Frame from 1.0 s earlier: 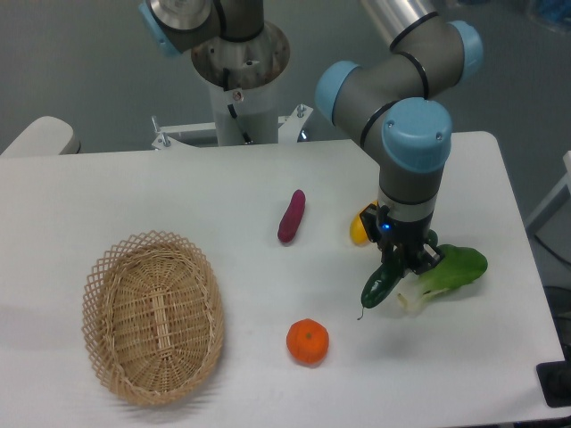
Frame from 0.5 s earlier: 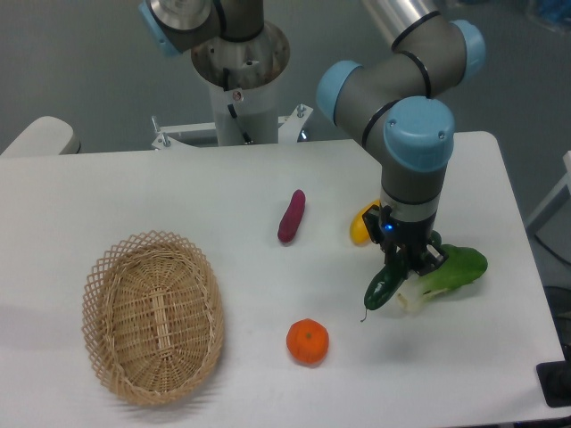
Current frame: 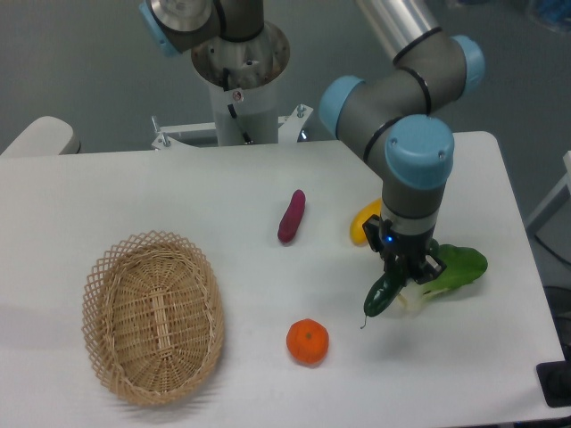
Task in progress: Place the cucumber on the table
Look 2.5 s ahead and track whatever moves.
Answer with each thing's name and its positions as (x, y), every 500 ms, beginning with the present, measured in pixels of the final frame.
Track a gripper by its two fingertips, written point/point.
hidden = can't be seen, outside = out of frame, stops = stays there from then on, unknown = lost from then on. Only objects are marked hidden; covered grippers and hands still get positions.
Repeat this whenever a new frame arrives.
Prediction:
dark green cucumber: (400, 276) (391, 305) (374, 317) (371, 320) stops
gripper: (402, 276)/(396, 271) (402, 308)/(394, 306) (376, 312)/(367, 311) (402, 312)/(352, 308) (427, 314)/(374, 303) (486, 265)/(435, 240)

